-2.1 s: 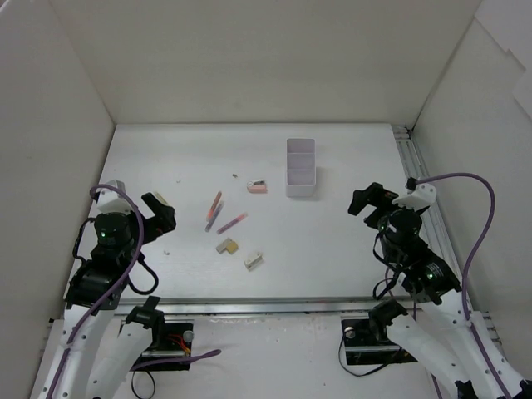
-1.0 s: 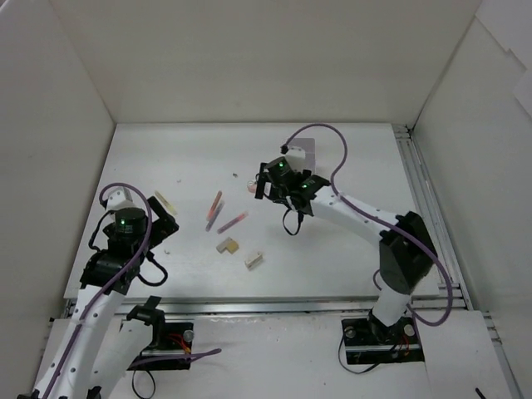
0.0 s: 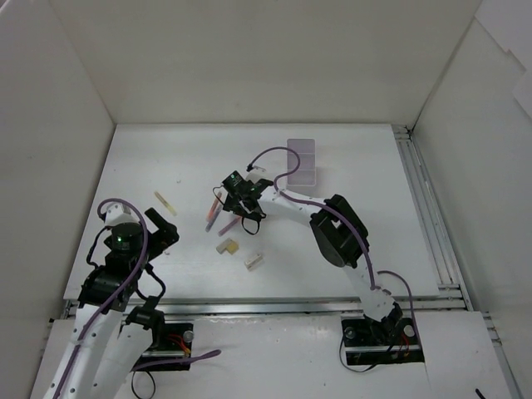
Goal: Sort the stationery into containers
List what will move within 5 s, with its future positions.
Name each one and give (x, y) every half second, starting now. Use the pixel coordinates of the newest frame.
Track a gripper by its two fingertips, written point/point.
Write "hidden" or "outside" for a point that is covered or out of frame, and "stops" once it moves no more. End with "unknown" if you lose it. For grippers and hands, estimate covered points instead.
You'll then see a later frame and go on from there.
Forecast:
pink highlighter: (232, 223) (229, 220) (240, 220) (245, 212) hidden hidden hidden hidden hidden hidden (310, 149)
robot's left gripper: (148, 244)/(173, 227) (147, 244)/(173, 227) (146, 245)/(171, 227) (146, 246)/(171, 228) (145, 240)/(171, 221) (141, 237)/(166, 217) (140, 236)/(164, 216) (138, 226)/(161, 206) (144, 208)/(165, 189) (151, 204)/(169, 188) (155, 205)/(167, 194)
robot's right gripper: (231, 210)/(245, 215) (236, 211)/(242, 213) (242, 211)/(244, 212) (242, 184)/(244, 184) (292, 120)/(293, 120) (305, 119)/(306, 119) (306, 122)/(308, 122) (293, 134)/(318, 133) (299, 139)/(328, 143) (304, 165)/(332, 171) (313, 167)/(341, 175)

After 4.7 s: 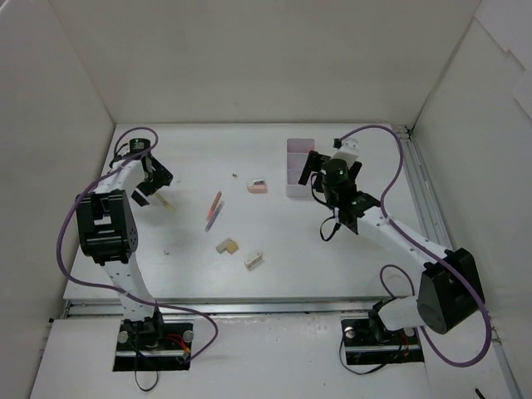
yellow highlighter: (165, 203) (165, 202) (168, 199) (199, 186) (231, 183) (243, 188) (247, 189) (264, 177) (293, 155) hidden hidden
robot's left gripper: (151, 202)/(167, 186) (159, 203)/(165, 197) (163, 199)/(164, 199) (206, 173)/(206, 173) (236, 180)/(236, 181) (245, 182)/(245, 182) (253, 183)/(253, 183) (250, 180)/(258, 187) (212, 181)/(238, 192) (180, 206)/(207, 208) (181, 208)/(207, 208)
robot's right gripper: (306, 170)/(334, 176) (316, 167)/(344, 175) (315, 170)/(343, 178) (279, 183)/(302, 179) (256, 192)/(272, 182) (252, 171)/(269, 165) (247, 175)/(254, 173) (249, 172)/(250, 172) (295, 137)/(296, 137) (300, 130)/(302, 130) (302, 119)/(304, 119)

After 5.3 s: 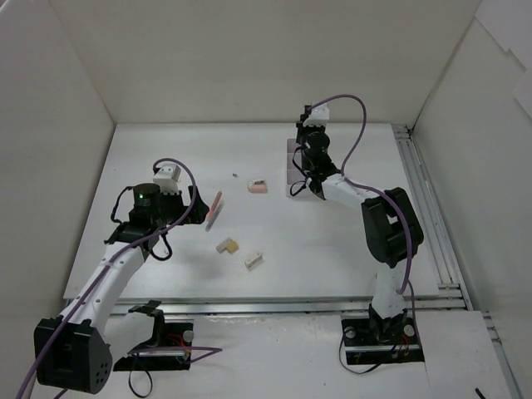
orange highlighter: (214, 205) (214, 205) (214, 205) (214, 205) (214, 205) (214, 205) (212, 193) (212, 175) (234, 182) (246, 190) (245, 188)
robot's left gripper: (181, 207)/(207, 208) (185, 203)/(210, 202) (194, 189)/(218, 190) (203, 192)/(226, 196) (212, 195)/(224, 198) (218, 196)/(219, 196) (217, 189)/(218, 189) (217, 157)/(218, 157) (240, 171)/(241, 171) (249, 174)/(249, 174) (246, 172)/(246, 172)
robot's right gripper: (306, 117)/(307, 117) (302, 128)/(311, 129) (301, 128)/(329, 131) (308, 149)/(336, 152) (308, 164)/(336, 166) (306, 166)/(334, 168) (289, 171)/(316, 167) (265, 185)/(287, 173) (243, 197)/(260, 179) (243, 187)/(251, 179) (242, 190)/(251, 180)

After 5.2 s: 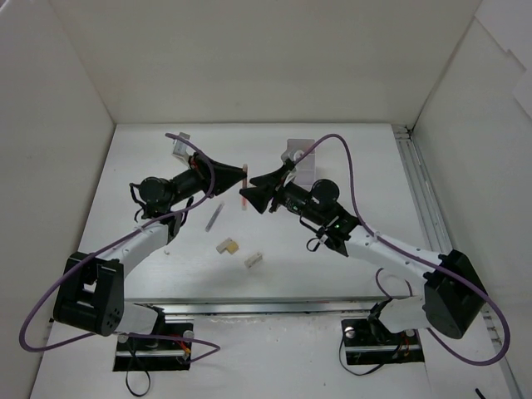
orange highlighter: (244, 187) (247, 184) (278, 159) hidden hidden hidden hidden (308, 150) stops
purple highlighter: (214, 216) (214, 216) (214, 216) (214, 216) (214, 216) (214, 216) (214, 216) (214, 216) (216, 216) (221, 208) (230, 198)
robot's left gripper: (246, 172)/(246, 172) (245, 170)/(246, 173) (198, 140)/(224, 143) (153, 201)/(185, 193) (152, 203)/(184, 195) (154, 203)/(185, 197) (175, 199)/(205, 200) (206, 211)/(226, 215) (215, 217)/(224, 219) (221, 217)/(221, 217) (232, 182)/(233, 183)
robot's right gripper: (241, 190)/(248, 182) (236, 183)/(237, 182) (278, 155)/(279, 155) (304, 133)/(305, 133) (301, 130)/(302, 130) (297, 134)/(303, 133) (289, 136)/(316, 134) (293, 162)/(318, 162) (299, 165)/(324, 165) (303, 165)/(328, 165) (281, 179)/(304, 174)

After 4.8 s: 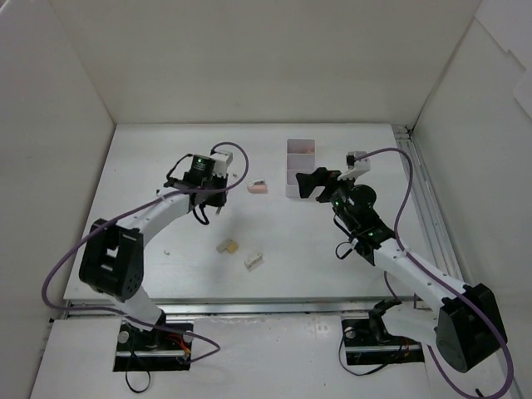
purple highlighter: (224, 199) (238, 197) (243, 202) (246, 202) (283, 170) (305, 144) hidden hidden hidden hidden hidden
robot's left gripper: (225, 200)/(226, 200) (238, 197)/(238, 197) (246, 204)/(246, 204) (246, 202)/(247, 203) (219, 191)/(244, 206) (178, 208)/(207, 210) (178, 211)/(206, 213) (178, 213)/(207, 215) (167, 221)/(194, 214) (159, 233)/(185, 219) (160, 236)/(185, 222)
robot's right gripper: (297, 174)/(322, 173) (265, 187)/(286, 178) (245, 191)/(264, 185) (245, 185)/(246, 185) (274, 163)/(276, 163) (307, 126)/(309, 126) (299, 124)/(300, 124) (287, 139)/(311, 134) (255, 169)/(279, 155) (229, 250)/(248, 231) (227, 252)/(238, 243)

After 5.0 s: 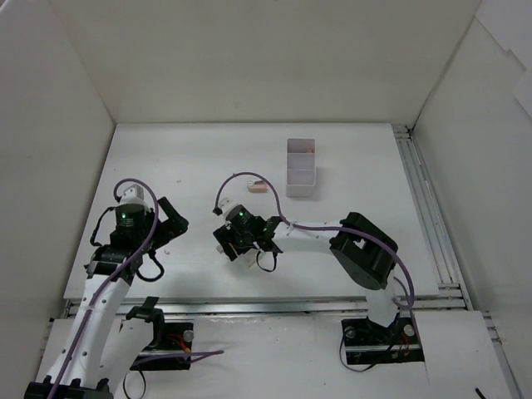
grey-white eraser: (224, 245) (224, 245) (224, 245) (224, 245) (224, 245) (224, 245) (224, 245) (224, 245) (224, 237) (225, 223) (225, 204)
robot's left gripper: (160, 236)/(185, 222) (160, 236)/(185, 222) (162, 233)/(187, 220) (192, 234)/(217, 231) (201, 229)/(225, 233) (203, 227)/(227, 231) (211, 227)/(235, 234) (226, 239)/(240, 245) (231, 243)/(232, 243) (225, 202)/(228, 202) (223, 190)/(225, 189)
robot's right gripper: (226, 253)/(239, 243) (225, 252)/(238, 242) (233, 244)/(238, 241) (293, 168)/(299, 168) (304, 154)/(310, 155) (296, 159)/(307, 161) (289, 162)/(316, 167) (305, 160)/(332, 167) (308, 163)/(336, 170) (292, 187)/(317, 187) (233, 203)/(252, 192)

